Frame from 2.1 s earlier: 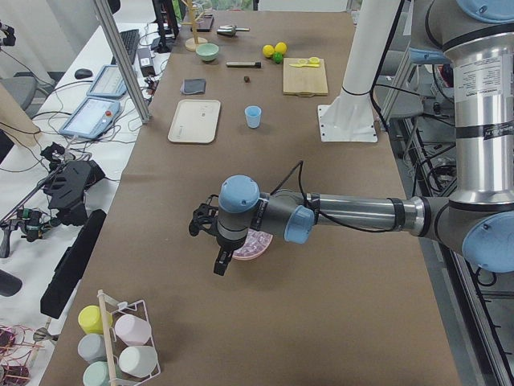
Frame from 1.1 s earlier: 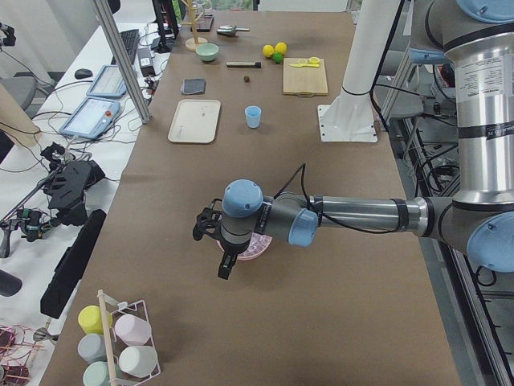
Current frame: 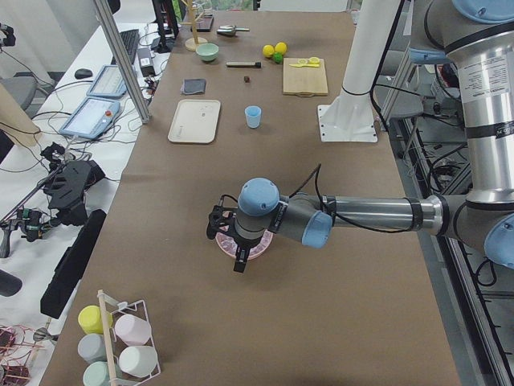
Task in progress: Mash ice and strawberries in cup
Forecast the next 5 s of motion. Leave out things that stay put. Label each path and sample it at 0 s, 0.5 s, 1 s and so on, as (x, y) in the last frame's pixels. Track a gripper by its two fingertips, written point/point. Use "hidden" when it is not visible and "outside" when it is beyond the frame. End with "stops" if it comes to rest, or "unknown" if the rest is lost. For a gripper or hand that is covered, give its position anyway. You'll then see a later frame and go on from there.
robot's left gripper: (238, 266)/(245, 239) (246, 243)/(247, 218) (253, 235)/(250, 212) (262, 240)/(257, 218) (269, 240)/(264, 221) (268, 239)/(264, 223) (266, 239)/(264, 222) (263, 237)/(261, 222) stops

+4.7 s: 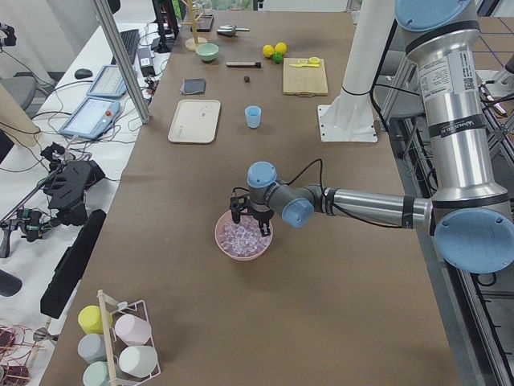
clear ice cube: (265, 236) (265, 234) (263, 232) (253, 213) (242, 193) (232, 173) (239, 140) (245, 111) (248, 112) (250, 112) (252, 113)
robot's left gripper: (264, 236)/(262, 226) (263, 235)/(262, 225) (263, 233)/(262, 225) (263, 229)/(262, 224) (250, 214)/(250, 209) (232, 173)/(232, 168) (234, 128)/(233, 124) (246, 111)/(245, 107) (251, 110)/(251, 107) stops

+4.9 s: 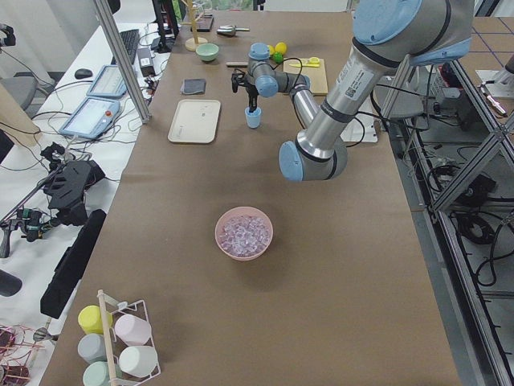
robot's left gripper: (251, 112)/(251, 108) (247, 116)/(247, 101) (238, 143)/(243, 128) (233, 189)/(245, 174) (239, 237)/(255, 222) (243, 249)/(257, 236) (241, 251)/(253, 240) (242, 253)/(255, 242) (243, 254)/(256, 243) stops

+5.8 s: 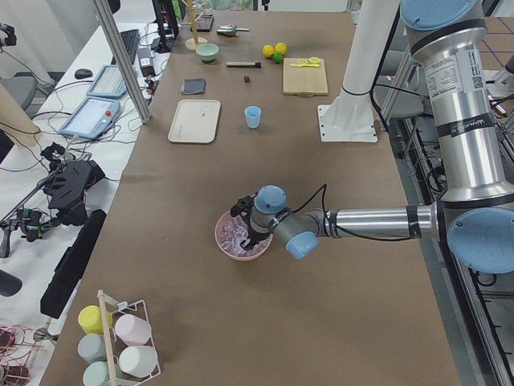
clear ice cube: (243, 249) (236, 229) (227, 202) (228, 161) (239, 128) (249, 107) (250, 106) hidden hidden hidden hidden
robot's left gripper: (250, 248)/(255, 244) (249, 237)/(253, 233) (234, 201)/(238, 197) (233, 161)/(235, 156) (240, 126)/(242, 122) (251, 105)/(252, 101) (251, 105)/(252, 101) (252, 108)/(255, 98) (245, 113)/(250, 100) (232, 148)/(241, 134) (244, 194)/(252, 176)

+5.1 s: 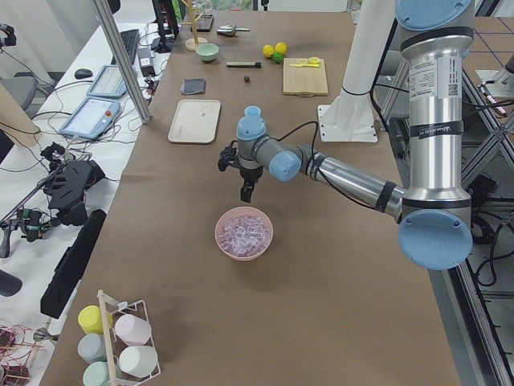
clear ice cube: (259, 246) (259, 246) (259, 246) (259, 246) (259, 246) (259, 246) (259, 246) (259, 245) (258, 242) (245, 212) (228, 173)
robot's left gripper: (247, 201)/(254, 183) (258, 231)/(262, 211) (255, 242)/(259, 222) (257, 243)/(262, 224) (260, 243)/(265, 224) (262, 246)/(267, 229) (263, 246)/(267, 233) (263, 246)/(267, 235) (263, 242)/(265, 236) (256, 228)/(259, 221) (231, 178)/(233, 172)

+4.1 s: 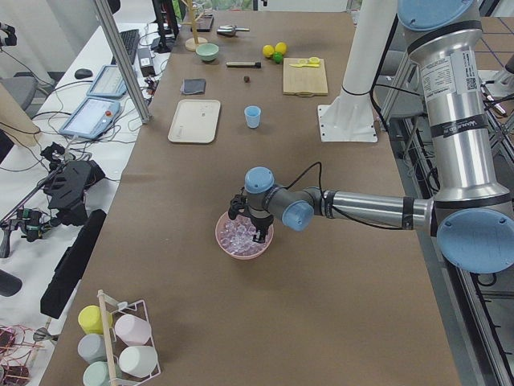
clear ice cube: (258, 241) (241, 202) (225, 165) (233, 141) (240, 118) (247, 109) (251, 109) hidden hidden hidden hidden
robot's left gripper: (262, 242)/(264, 235) (251, 218)/(253, 212) (229, 165)/(231, 159) (236, 130)/(237, 124) (240, 112)/(241, 107) (250, 110)/(250, 105) (252, 108)/(253, 102) (244, 110)/(246, 96) (239, 132)/(244, 117) (239, 143)/(244, 129) (239, 143)/(244, 129)
robot's right gripper: (266, 8)/(264, 4) (266, 8)/(264, 4) (266, 9)/(264, 4) (266, 9)/(264, 4) (266, 9)/(264, 4) (266, 9)/(264, 4) (266, 9)/(264, 5) (258, 13)/(256, 8) (247, 34)/(245, 27) (248, 61)/(245, 53) (251, 75)/(248, 68)

